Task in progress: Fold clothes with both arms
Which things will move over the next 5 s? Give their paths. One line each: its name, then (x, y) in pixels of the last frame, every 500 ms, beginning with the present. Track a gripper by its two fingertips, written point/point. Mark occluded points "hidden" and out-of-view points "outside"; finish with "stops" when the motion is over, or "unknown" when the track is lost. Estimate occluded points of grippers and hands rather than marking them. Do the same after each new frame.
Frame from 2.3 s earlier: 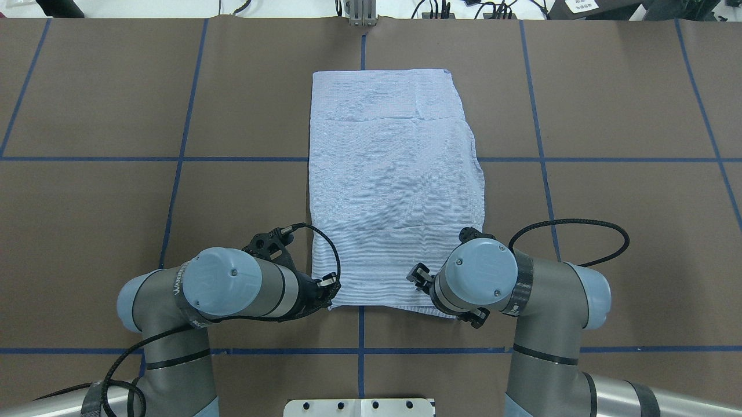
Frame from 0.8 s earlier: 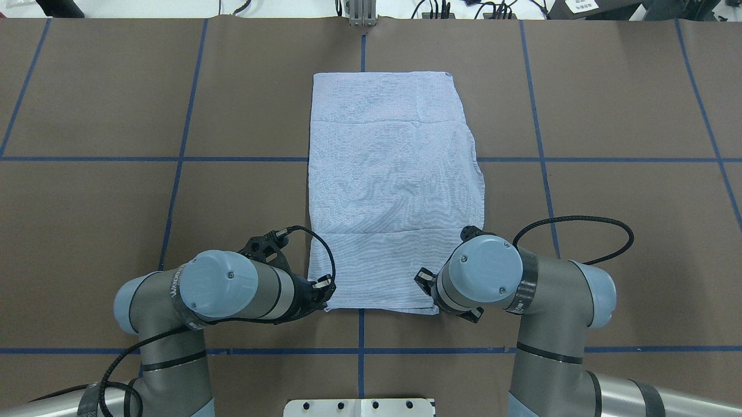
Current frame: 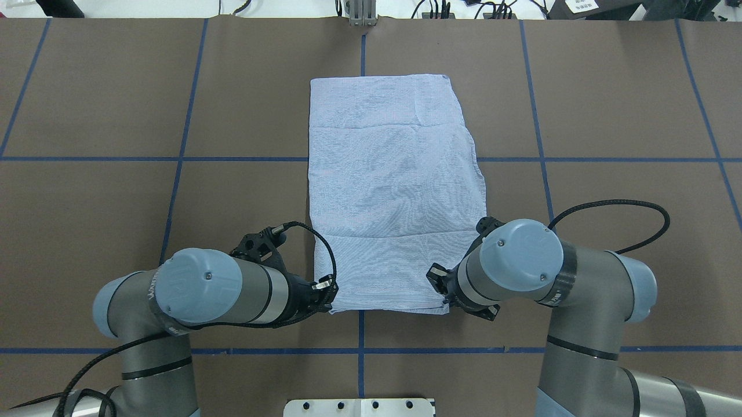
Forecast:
light blue striped garment: (394, 197) (378, 246) (362, 292) (357, 294) (359, 273) (362, 263) (360, 261) (358, 253) (356, 245) (353, 241) (352, 238)
robot's left gripper: (328, 306)/(329, 305) (310, 350)/(311, 350) (288, 413)/(289, 413) (280, 414)/(281, 413) (294, 322)/(295, 321) (294, 252)/(295, 252) (292, 240)/(293, 239) (285, 227)/(286, 227) (281, 224)/(282, 223) (276, 220)/(276, 220) (266, 215)/(275, 208)
robot's right gripper: (448, 299)/(449, 300) (449, 328)/(451, 329) (443, 377)/(446, 378) (441, 357)/(443, 358) (422, 291)/(424, 293) (419, 240)/(421, 241) (396, 210)/(398, 211) (395, 196)/(397, 196) (385, 184)/(387, 185) (376, 172)/(379, 174) (362, 157)/(391, 173)

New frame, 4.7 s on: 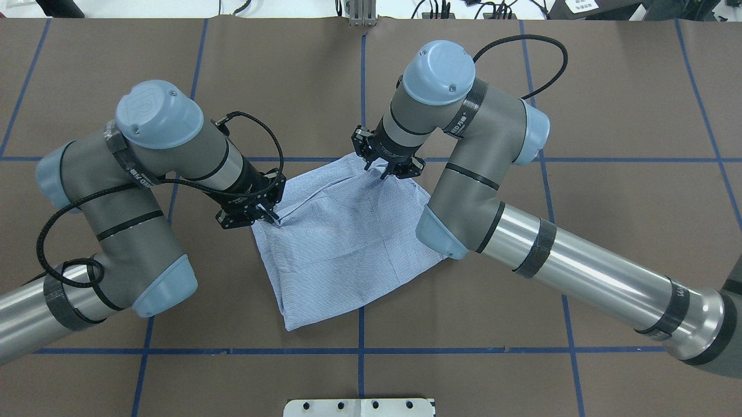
robot's left gripper: (274, 218)/(275, 217) (257, 215)/(277, 199) (236, 208)/(273, 176) (232, 200)/(269, 168) (232, 200)/(269, 168) (234, 200)/(271, 168) (234, 200)/(271, 167) (213, 171)/(253, 140) (126, 107)/(172, 87) outside/(25, 56) outside
robot's right gripper: (373, 169)/(379, 173) (357, 151)/(395, 173) (358, 151)/(397, 173) (386, 173)/(425, 195) (379, 223)/(420, 242) (397, 227)/(437, 244) (408, 204)/(447, 222) (438, 151)/(478, 169) (523, 104)/(568, 111) (650, 101)/(695, 95) (737, 127)/outside

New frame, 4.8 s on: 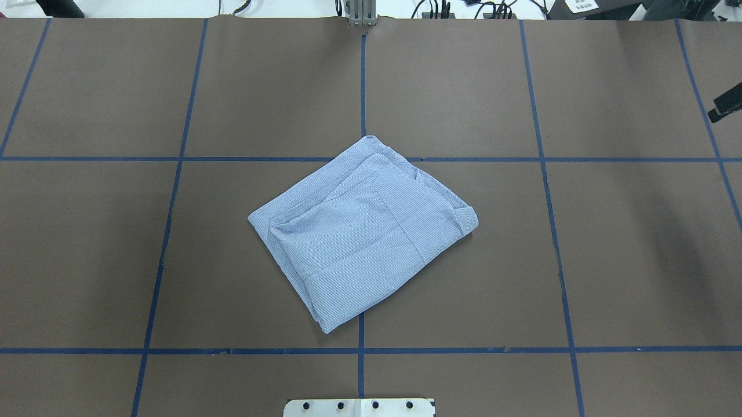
robot's right gripper: (712, 116)/outside outside outside outside outside outside outside outside stops

